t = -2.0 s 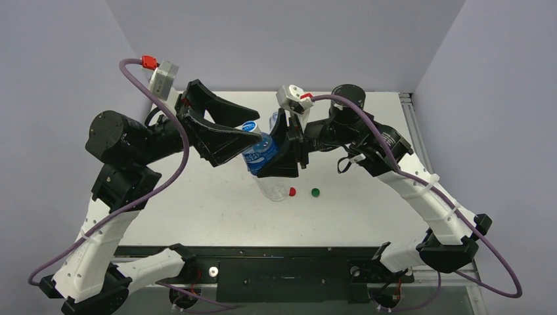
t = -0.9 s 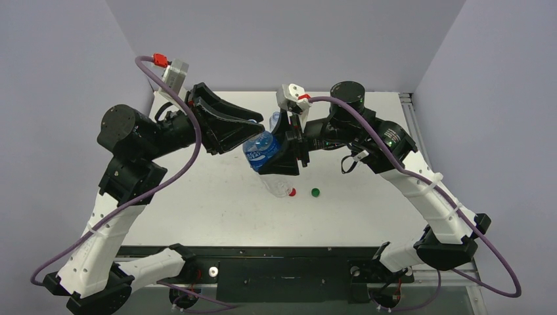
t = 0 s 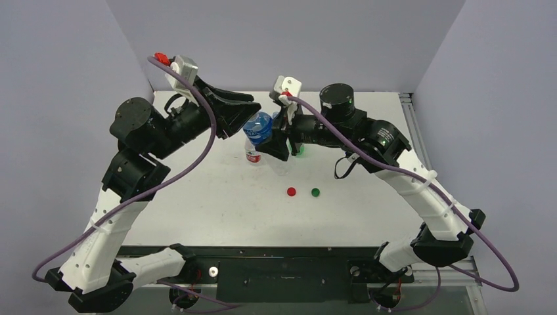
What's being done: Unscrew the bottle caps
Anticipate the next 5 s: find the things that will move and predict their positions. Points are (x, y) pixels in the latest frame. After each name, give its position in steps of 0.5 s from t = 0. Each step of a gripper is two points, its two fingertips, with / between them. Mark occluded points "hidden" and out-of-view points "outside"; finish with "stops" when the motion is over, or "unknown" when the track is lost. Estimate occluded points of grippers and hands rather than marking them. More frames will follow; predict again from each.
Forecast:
clear bottle with blue label: (264, 137) (259, 125) (275, 141) (266, 158) (264, 157) (265, 156) (266, 151) (264, 139) (259, 129) (261, 122) (284, 118)
robot's left gripper: (253, 97)/(258, 101) (238, 86)/(252, 93) (254, 99)/(261, 120) (263, 108)/(263, 126) (263, 112)/(262, 123) (262, 112)/(262, 118) (261, 109)/(262, 114) (254, 94)/(258, 99) (243, 85)/(249, 88) (237, 85)/(242, 87) (240, 80)/(251, 97)
robot's right gripper: (257, 145)/(262, 135) (255, 131)/(266, 122) (266, 157)/(267, 146) (256, 169)/(252, 159) (256, 164)/(253, 154) (259, 166)/(255, 156) (260, 161)/(258, 151) (256, 145)/(259, 135) (248, 133)/(259, 124) (254, 124)/(267, 119) (268, 124)/(274, 115)

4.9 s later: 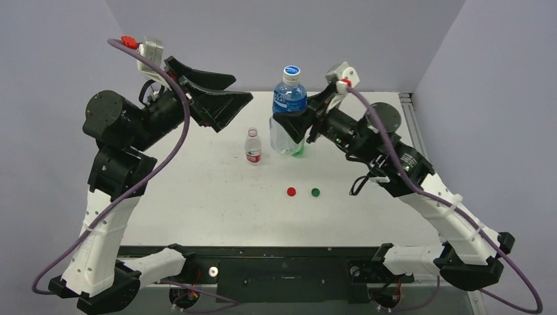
clear bottle with blue label: (288, 113) (257, 155) (254, 160) (258, 155) (260, 156) (261, 149) (263, 141) (264, 133) (263, 128) (257, 124) (251, 117)
robot's left gripper: (234, 76)/(250, 91) (251, 96)/(251, 114) (253, 106)/(251, 123) (253, 110)/(251, 126) (254, 114)/(253, 120) (254, 109)/(254, 114) (255, 101)/(256, 106) (252, 94)/(255, 98) (250, 92)/(253, 96) (247, 88)/(250, 92) (237, 83)/(241, 86)
robot's right gripper: (274, 115)/(283, 107) (242, 170)/(240, 160) (246, 169)/(244, 158) (250, 164)/(247, 154) (252, 165)/(250, 154) (251, 156)/(251, 145) (254, 147)/(256, 137) (256, 138)/(260, 129) (253, 135)/(260, 125) (246, 131)/(254, 122) (240, 123)/(252, 115)

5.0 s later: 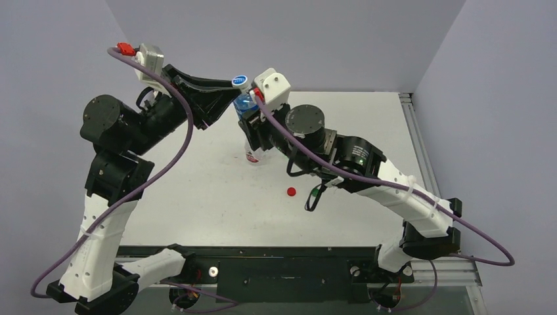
clear bottle with blue label: (251, 117) (259, 127) (263, 139) (249, 153) (254, 148) (258, 145) (261, 143) (260, 142) (254, 134) (247, 127) (240, 120)
robot's left gripper: (237, 84)/(240, 86) (240, 86)/(255, 101) (253, 94)/(256, 111) (256, 98)/(257, 103) (257, 98)/(257, 101) (258, 97)/(259, 101) (260, 96)/(261, 109) (260, 99)/(261, 104) (256, 89)/(259, 93) (244, 81)/(248, 83) (233, 76)/(238, 78)
robot's right gripper: (241, 122)/(253, 114) (248, 128)/(260, 119) (249, 148)/(253, 137) (240, 158)/(241, 148) (245, 155)/(246, 146) (251, 151)/(251, 142) (254, 149)/(253, 140) (254, 151)/(253, 141) (253, 140)/(255, 130) (240, 132)/(246, 123) (230, 124)/(242, 116)

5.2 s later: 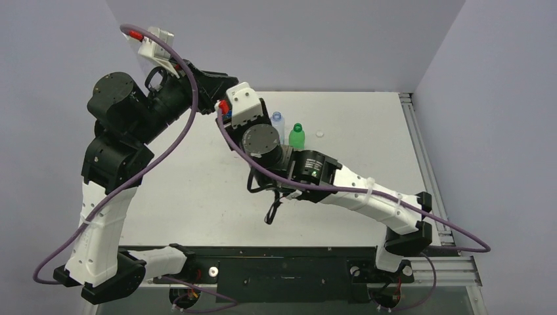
clear bottle with blue label: (237, 117) (244, 117) (244, 139) (243, 154) (246, 156) (254, 151) (262, 137) (270, 122) (264, 125) (255, 133) (255, 131)
robot's left gripper: (228, 74)/(234, 76) (217, 76)/(238, 80) (239, 79)/(247, 99) (251, 90)/(248, 114) (255, 107)/(253, 114) (256, 95)/(256, 101) (251, 79)/(260, 99) (239, 101)/(250, 126) (255, 122)/(262, 148) (260, 137)/(260, 145) (257, 133)/(259, 143)
robot's right gripper: (232, 119)/(246, 113) (239, 119)/(253, 116) (247, 118)/(250, 108) (237, 169)/(232, 159) (242, 167)/(235, 158) (243, 152)/(240, 142) (242, 126)/(253, 117) (271, 114)/(280, 107) (253, 132)/(258, 121) (243, 136)/(247, 125) (262, 113)/(276, 92)

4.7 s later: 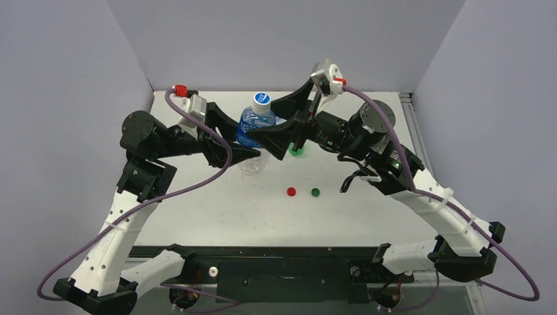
clear bottle with blue label: (255, 133) (255, 129) (254, 127) (253, 130) (251, 143) (253, 164) (251, 140) (247, 131) (247, 129) (251, 136) (255, 149)
robot's left gripper: (260, 137)/(260, 148) (255, 130)/(259, 140) (255, 129)/(259, 139) (253, 121)/(264, 148) (261, 133)/(263, 139) (266, 152)/(265, 161) (261, 129)/(264, 137) (254, 118)/(259, 125) (254, 117)/(259, 125) (262, 128)/(266, 135) (270, 159)/(269, 168)
robot's right gripper: (249, 130)/(260, 110) (256, 106)/(270, 88) (247, 102)/(252, 97) (242, 110)/(247, 104) (238, 122)/(243, 116) (238, 144)/(237, 136) (246, 130)/(262, 105) (242, 103)/(256, 93) (241, 101)/(247, 97) (247, 110)/(252, 104) (256, 144)/(254, 137)

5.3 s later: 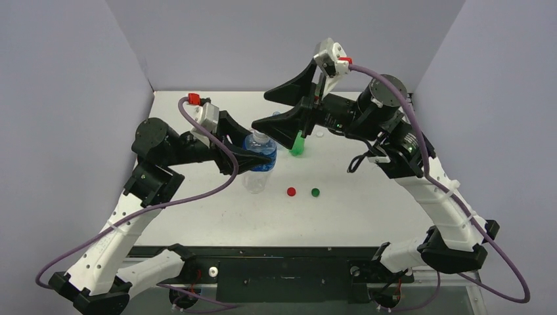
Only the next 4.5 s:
clear bottle with blue label: (259, 157) (256, 141) (255, 142) (258, 154) (260, 168) (259, 152) (258, 141) (259, 144) (262, 163) (260, 150)
robot's left gripper: (270, 145)/(271, 155) (264, 129)/(268, 136) (263, 127)/(267, 135) (267, 133)/(270, 141) (273, 158)/(272, 167) (270, 140)/(272, 149) (264, 127)/(269, 134) (264, 128)/(269, 135) (274, 156)/(274, 166) (273, 139)/(275, 148)
robot's right gripper: (254, 123)/(263, 99) (245, 103)/(263, 92) (244, 110)/(253, 104) (245, 116)/(249, 111) (251, 148)/(247, 140) (267, 109)/(280, 87) (248, 112)/(264, 101) (249, 112)/(254, 108) (257, 144)/(256, 137) (260, 125)/(273, 104)

